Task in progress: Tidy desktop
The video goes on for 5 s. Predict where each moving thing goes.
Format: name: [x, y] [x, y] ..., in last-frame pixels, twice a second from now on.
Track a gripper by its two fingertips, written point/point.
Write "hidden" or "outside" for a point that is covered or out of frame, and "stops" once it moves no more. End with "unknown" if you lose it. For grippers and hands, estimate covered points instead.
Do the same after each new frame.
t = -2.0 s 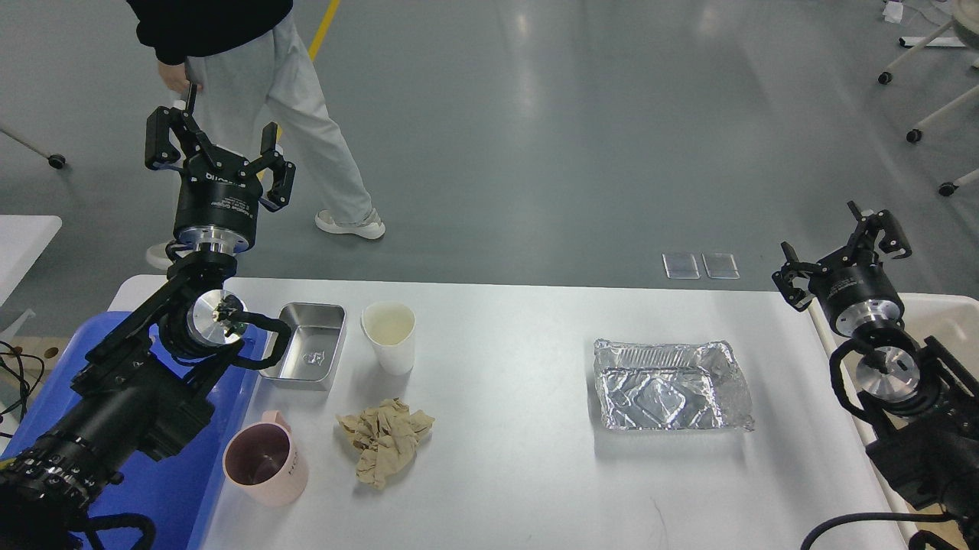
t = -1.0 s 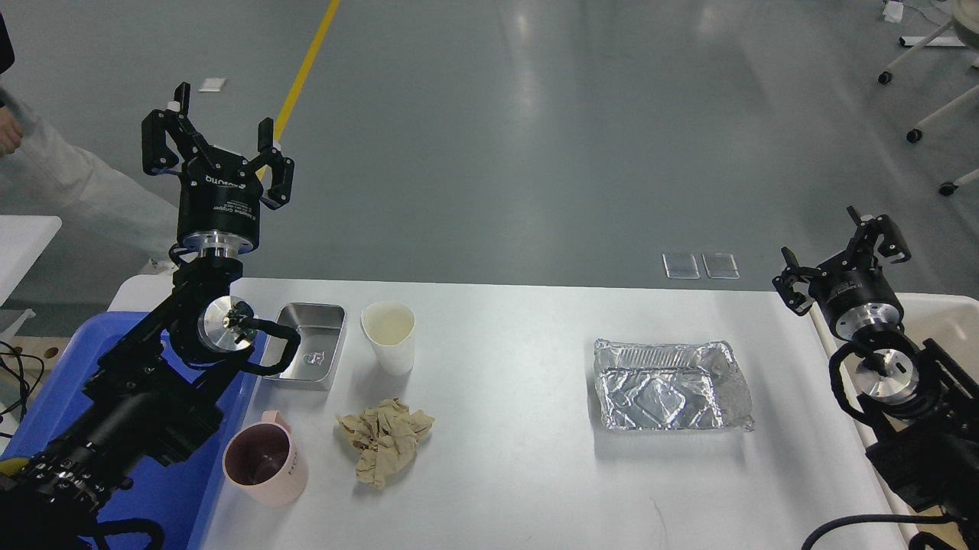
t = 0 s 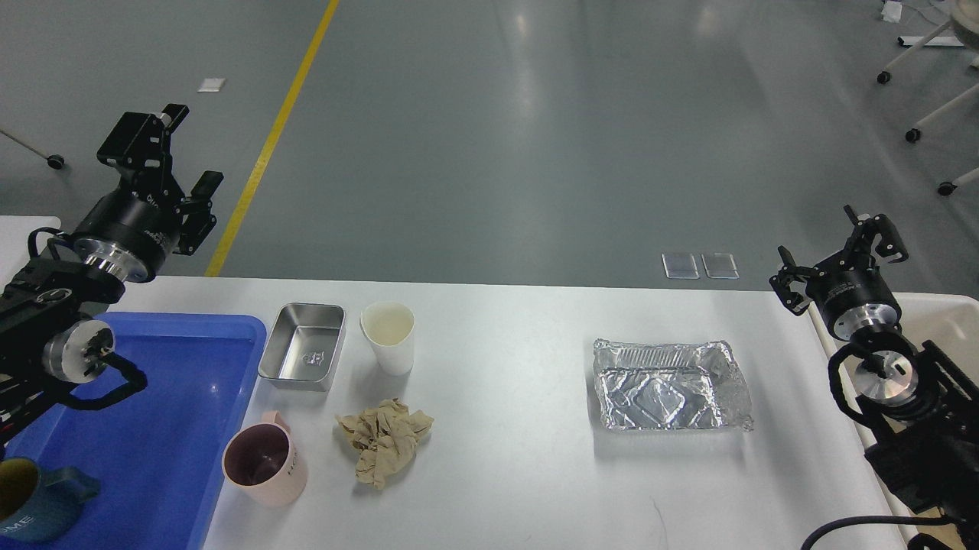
robot's left gripper: [180, 114]/[208, 174] [235, 130]/[249, 190] [238, 198]/[202, 231] [120, 224]/[70, 249] [18, 229]/outside [97, 255]/[41, 271] [208, 303]/[157, 319] [222, 367]/[169, 376] [218, 411]/[165, 411] [260, 446]/[214, 445] [274, 443]/[246, 441]
robot's right gripper: [843, 204]/[784, 241] [845, 208]/[786, 245] [842, 213]/[783, 250] [823, 211]/[767, 250] [797, 211]/[744, 251] [796, 211]/[743, 251] [793, 216]/[742, 256] [792, 223]/[742, 264] [789, 229]/[740, 269] [793, 232]/[744, 273] [795, 235]/[747, 276]

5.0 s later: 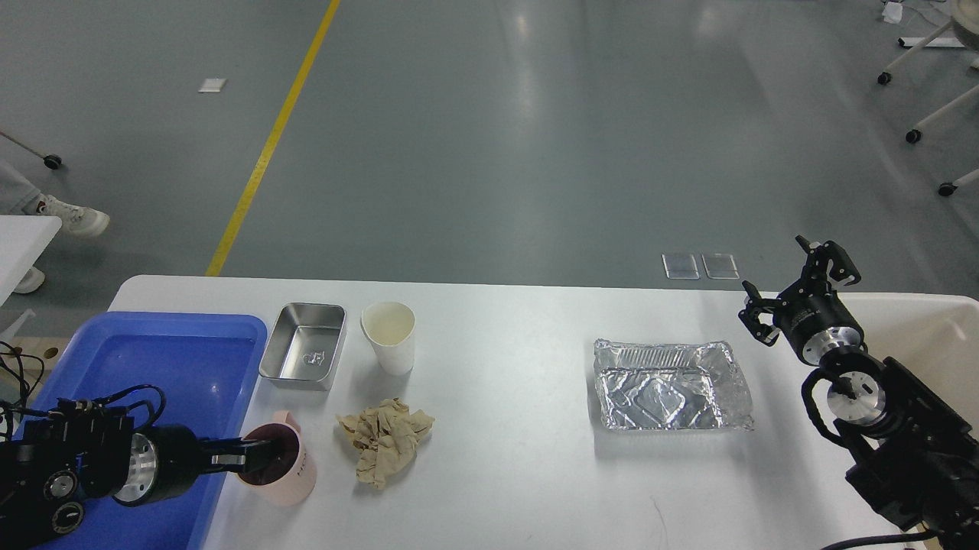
pink mug: [275, 461] [278, 472] [266, 442] [189, 333] [118, 350] [95, 420] [124, 474] [150, 485] stops
robot's left gripper: [274, 443]/[246, 441] [250, 465]/[250, 465] [238, 436]/[238, 436] [142, 310]/[142, 310] [71, 346]/[71, 346] [52, 439]/[52, 439] [87, 474]/[87, 474] [127, 475]/[101, 479] [103, 468]/[64, 475] [162, 358]/[105, 374] [114, 238]/[58, 265]
robot's right gripper: [795, 235]/[747, 276] [795, 242]/[750, 284] [798, 243]/[753, 286] [783, 243]/[739, 286] [780, 244]/[736, 286] [777, 244]/[733, 287] [778, 245]/[734, 288] [780, 245]/[736, 288] [778, 245]/[735, 287] stops

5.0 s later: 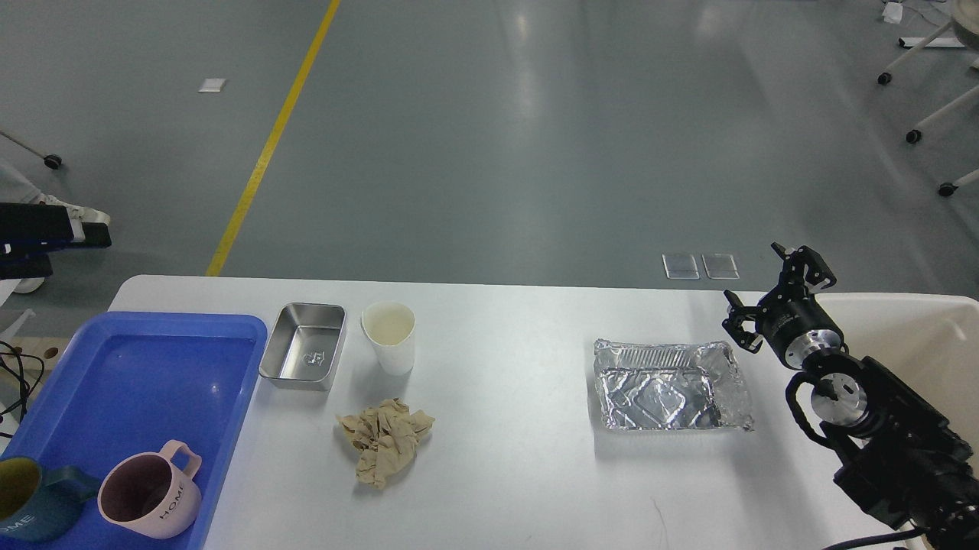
small stainless steel pan: [304, 345] [304, 345] [304, 345] [304, 345] [304, 345] [304, 345] [304, 345] [304, 345] [304, 345] [305, 344] [307, 316]
robot's left gripper: [112, 236]/[57, 263] [98, 207]/[44, 237] [228, 262]/[178, 280] [268, 308]/[217, 319] [277, 327]/[230, 336] [298, 330]/[259, 336] [278, 341]/[245, 346] [274, 341]/[253, 345] [271, 351]/[259, 353] [267, 357]/[266, 357] [271, 330]/[271, 330]

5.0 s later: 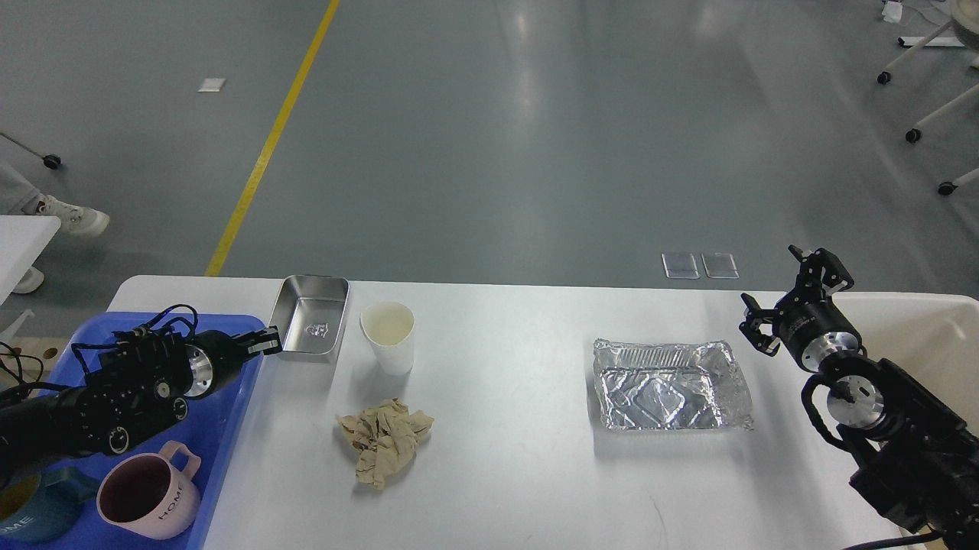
small stainless steel pan: [308, 318] [303, 281] [178, 219] [94, 186] [148, 293] [162, 352] [170, 363] [182, 371] [190, 376] stops
robot's left gripper: [273, 332]/[273, 332] [261, 287]/[258, 288] [89, 219]/[88, 219] [34, 206]/[34, 206] [101, 313]/[101, 313] [119, 371]/[119, 371] [146, 364]/[146, 364] [151, 389]/[141, 393] [180, 345]/[138, 364] [202, 264]/[167, 284] [190, 144]/[159, 171]
robot's right gripper: [789, 245]/[746, 288] [789, 246]/[746, 289] [788, 241]/[745, 284] [785, 239]/[742, 282] [788, 241]/[745, 285] [789, 246]/[746, 289] [788, 247]/[745, 290] [800, 244]/[757, 288] [800, 243]/[757, 287] [799, 238]/[756, 282] [795, 223]/[751, 268]

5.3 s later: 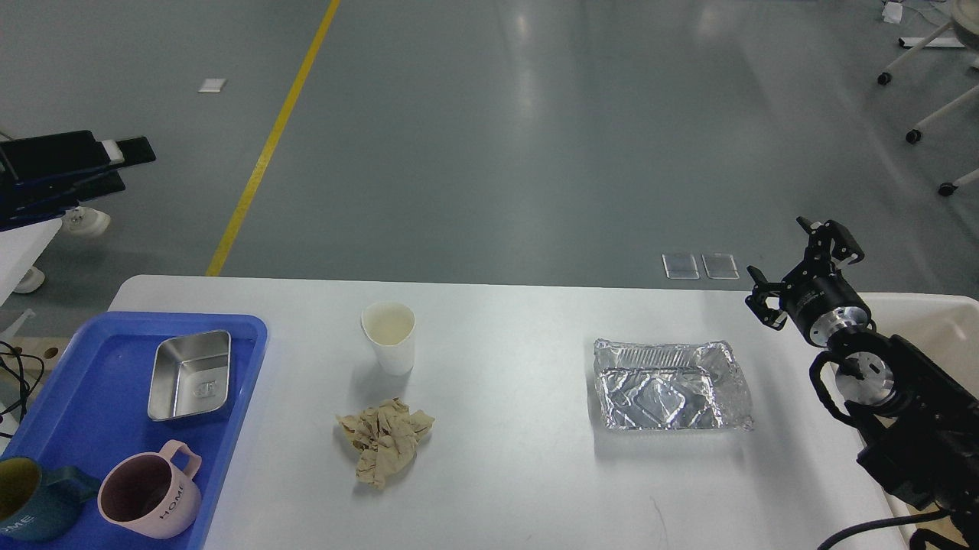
robot's left gripper: [151, 144]/[121, 174] [90, 21]/[94, 85] [163, 92]/[227, 139] [61, 106]/[146, 148] [104, 146]/[180, 183] [121, 157]/[196, 194] [114, 165]/[190, 202] [91, 177]/[167, 215] [88, 183]/[163, 221] stops
robot's right gripper: [797, 216]/[752, 260] [807, 190]/[760, 235] [824, 172]/[775, 220] [798, 182]/[774, 237] [839, 209]/[863, 252] [958, 219]/outside [882, 270]/[936, 286] [747, 366]/[796, 370] [715, 382]/[762, 374] [711, 383]/[729, 380] [717, 383]/[717, 383]

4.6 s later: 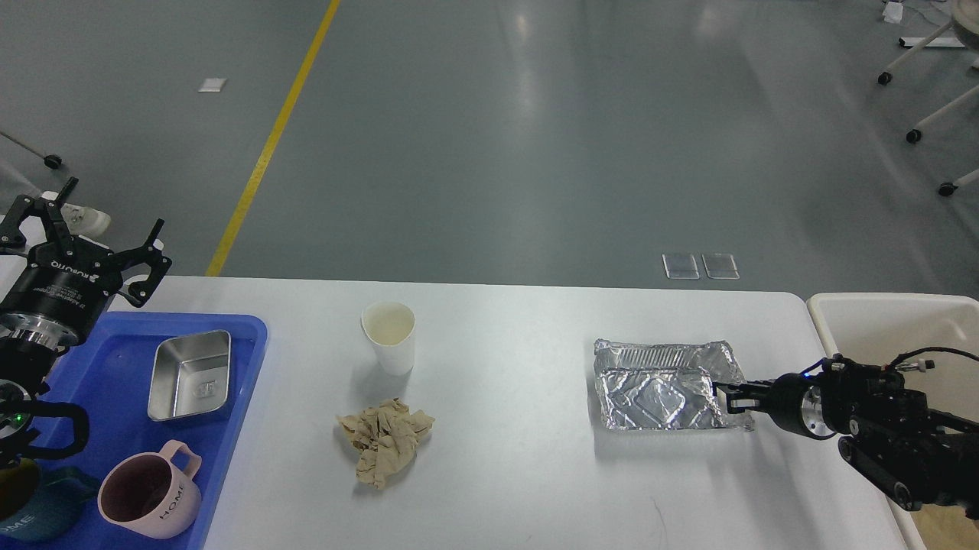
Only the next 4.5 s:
aluminium foil tray: [671, 385] [649, 378] [627, 370] [631, 348] [618, 347] [617, 335] [614, 317] [619, 388] [602, 384] [590, 354]
robot's left gripper: [85, 182]/[162, 219] [84, 181]/[160, 219] [76, 181]/[153, 219] [77, 182]/[153, 220] [72, 180]/[149, 218] [73, 180]/[150, 218] [62, 178]/[139, 217] [70, 177]/[142, 221] [88, 175]/[152, 224] [59, 166]/[116, 219]
robot's right gripper: [714, 384]/[724, 382] [707, 380]/[707, 380] [679, 363]/[679, 363] [683, 345]/[683, 345] [664, 342]/[664, 342] [684, 325]/[684, 325] [651, 334]/[651, 334] [670, 389]/[670, 389] [656, 372]/[656, 372] [642, 349]/[642, 349]

